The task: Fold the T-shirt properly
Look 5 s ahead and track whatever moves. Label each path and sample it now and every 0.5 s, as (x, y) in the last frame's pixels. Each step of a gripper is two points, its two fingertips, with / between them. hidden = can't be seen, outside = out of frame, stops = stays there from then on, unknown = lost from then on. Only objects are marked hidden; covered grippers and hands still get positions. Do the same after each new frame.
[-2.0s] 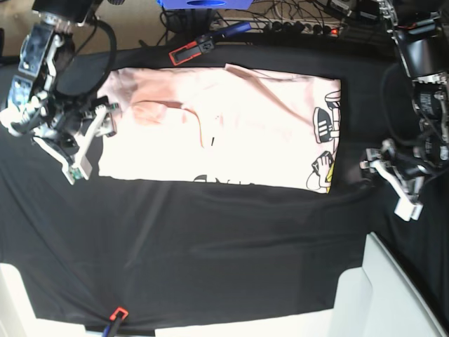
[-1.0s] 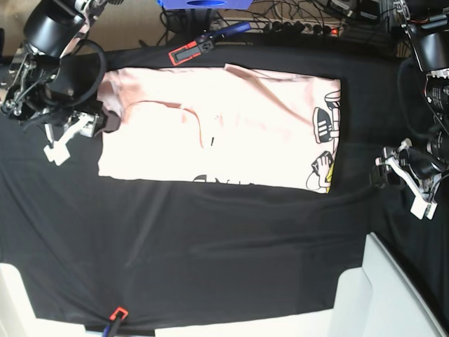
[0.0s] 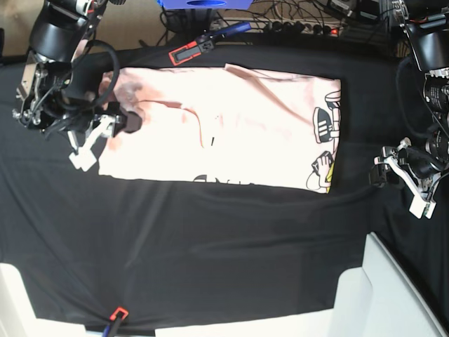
pale pink printed T-shirt: (220, 127) (214, 126) (147, 130) (120, 135) (130, 134) (140, 133) (146, 133) (150, 133) (157, 133) (161, 132) (162, 132)
robot's left gripper: (387, 177)/(369, 174) (387, 176)/(368, 173) (387, 176)/(368, 173) (387, 172)/(368, 169) (386, 172)/(368, 169) (386, 168)/(367, 165) (385, 168)/(367, 165) (383, 168)/(365, 164) (380, 167)/(362, 164) (379, 165)/(361, 161) (386, 160)/(367, 156)
robot's right gripper: (138, 120)/(125, 118) (117, 113)/(115, 112) (48, 132)/(47, 131) (20, 151)/(19, 152) (62, 169)/(60, 169) (122, 144)/(120, 143) (150, 132)/(148, 131) (169, 126)/(166, 125) (183, 123)/(180, 124) (219, 121)/(202, 126) (144, 167)/(126, 169)

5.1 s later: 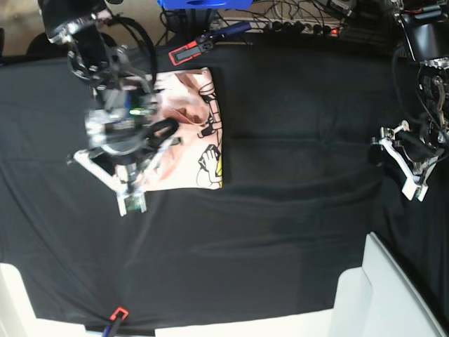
robot's left gripper: (388, 156)/(369, 152) (386, 156)/(367, 152) (386, 156)/(367, 152) (386, 156)/(367, 152) (387, 156)/(367, 151) (387, 156)/(367, 151) (388, 156)/(368, 151) (384, 154)/(383, 153) stops
robot's right gripper: (135, 169)/(117, 172) (150, 168)/(132, 171) (150, 155)/(132, 158) (146, 159)/(139, 160) (174, 148)/(172, 148) (197, 165)/(195, 166) (188, 181)/(165, 189) (162, 131)/(161, 131) (174, 93)/(172, 94) (196, 78)/(195, 79) (126, 123)/(125, 123)

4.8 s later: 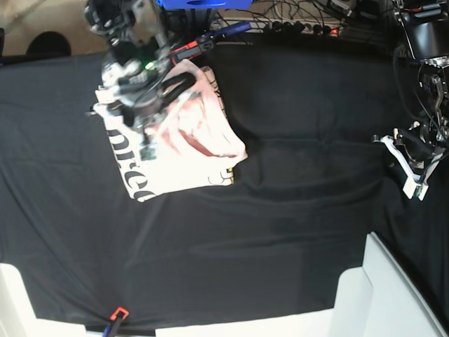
pale pink printed T-shirt: (169, 134) (169, 134) (169, 134) (169, 134) (169, 134) (169, 134) (169, 134) (169, 134) (169, 134) (174, 138) (183, 146)
robot's left gripper: (383, 153)/(382, 153) (381, 153)/(380, 153) (344, 151)/(343, 150) (322, 139)/(311, 129) (298, 108)/(287, 102) (238, 118)/(226, 111) (242, 119)/(225, 109) (238, 113)/(220, 106) (216, 110)/(198, 101) (205, 107)/(190, 98) (197, 107)/(195, 106)
robot's right gripper: (147, 119)/(145, 119) (126, 102)/(125, 102) (117, 117)/(116, 117) (119, 145)/(103, 145) (120, 135)/(104, 135) (120, 133)/(105, 133) (121, 126)/(106, 126) (121, 127)/(106, 127) (121, 128)/(106, 128) (121, 129)/(106, 130) (120, 139)/(104, 138)

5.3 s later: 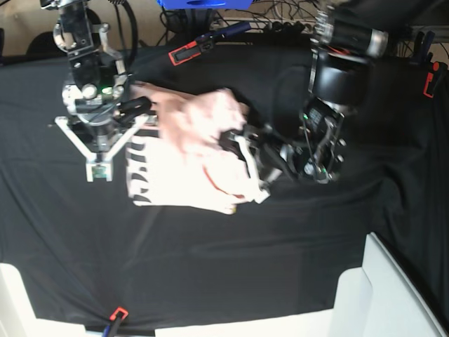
pale pink printed T-shirt: (189, 150) (193, 162) (207, 171) (202, 187) (194, 204) (191, 221) (194, 236) (198, 234) stops
robot's left gripper: (227, 135)/(225, 134) (228, 171)/(226, 168) (259, 181)/(257, 178) (239, 191)/(238, 188) (222, 244)/(220, 242) (215, 242)/(213, 240) (224, 259)/(221, 256) (243, 287)/(226, 273) (253, 245)/(249, 243) (308, 235)/(307, 235) (355, 199)/(355, 199)
robot's right gripper: (113, 139)/(97, 139) (99, 144)/(84, 143) (92, 152)/(76, 151) (92, 152)/(76, 151) (92, 150)/(77, 149) (92, 151)/(76, 151) (92, 150)/(77, 149) (94, 150)/(79, 149) (124, 190)/(110, 196) (146, 197)/(129, 195) (146, 227)/(133, 215)

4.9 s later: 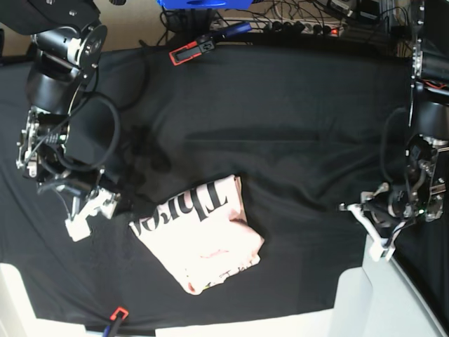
pale pink printed T-shirt: (199, 233) (199, 233) (199, 233) (199, 233) (199, 233) (200, 230) (204, 224) (205, 220) stops
robot's left gripper: (350, 207)/(350, 207) (360, 189)/(360, 189) (359, 190)/(359, 190) (358, 190)/(358, 190) (359, 190)/(359, 190) (359, 190)/(359, 190) (360, 191)/(359, 191) (358, 192)/(357, 192) (315, 207)/(297, 208) (307, 216)/(291, 220) (371, 173)/(368, 173)
robot's right gripper: (150, 213)/(135, 205) (146, 234)/(135, 217) (147, 215)/(136, 197) (191, 202)/(177, 186) (216, 202)/(201, 186) (212, 196)/(211, 194) (219, 177)/(217, 174) (220, 174)/(215, 158) (189, 172)/(181, 153) (150, 185)/(136, 168) (140, 200)/(134, 176)

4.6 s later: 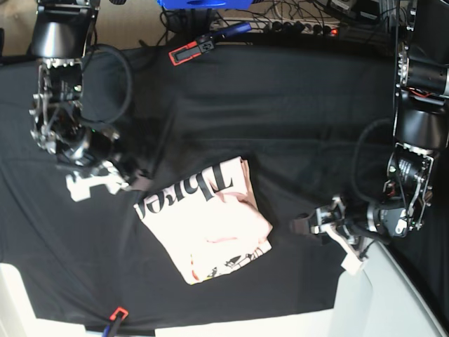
pale pink printed T-shirt: (206, 220) (206, 220) (206, 220) (206, 220) (206, 219) (197, 214) (190, 210) (185, 204) (180, 198) (175, 192) (173, 190)
robot's left gripper: (312, 216)/(295, 219) (384, 168)/(381, 168) (405, 161)/(403, 161) (400, 164)/(398, 163) (399, 163)/(397, 163) (399, 163)/(397, 163) (397, 163)/(394, 162) (396, 171)/(394, 170) (382, 174)/(374, 172) (325, 209)/(306, 202) (268, 212)/(249, 205)
robot's right gripper: (145, 183)/(133, 165) (141, 202)/(135, 177) (148, 215)/(139, 191) (149, 221)/(140, 197) (147, 208)/(146, 207) (137, 180)/(137, 179) (135, 176)/(134, 175) (128, 151)/(128, 150) (121, 152)/(120, 147) (106, 158)/(100, 133) (102, 160)/(94, 135)

